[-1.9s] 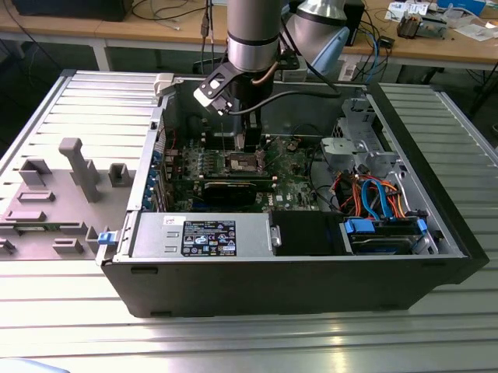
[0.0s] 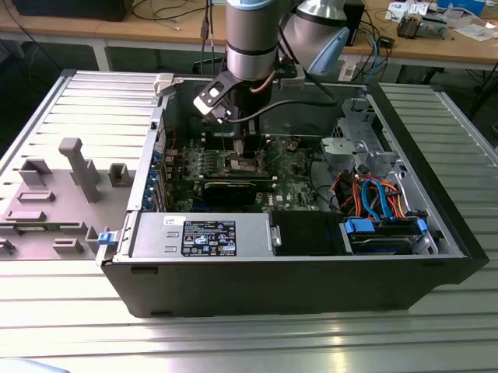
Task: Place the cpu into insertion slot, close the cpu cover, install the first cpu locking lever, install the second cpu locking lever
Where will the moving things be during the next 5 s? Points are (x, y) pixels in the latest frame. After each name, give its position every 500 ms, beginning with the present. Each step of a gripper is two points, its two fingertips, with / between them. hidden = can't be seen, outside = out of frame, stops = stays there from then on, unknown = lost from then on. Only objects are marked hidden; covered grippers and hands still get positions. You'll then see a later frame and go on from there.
silver CPU chip: (246, 148) (245, 149) (245, 150) (245, 151) (244, 153) (244, 156) (244, 157) (244, 158) stops
gripper: (248, 157)/(246, 141) (248, 157)/(246, 142) (248, 157)/(246, 142) (247, 159)/(245, 144) (246, 162)/(244, 146) (246, 165)/(244, 149) (245, 167)/(244, 152) (245, 168)/(244, 153) stops

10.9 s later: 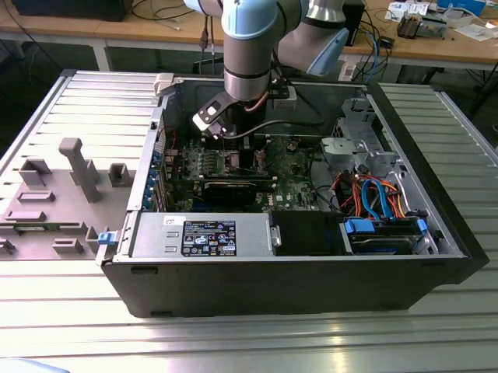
gripper: (244, 172)/(243, 152) (244, 171)/(243, 152) (244, 167)/(243, 148) (244, 162)/(243, 150) (244, 159)/(244, 154) (244, 156)/(244, 156) stops

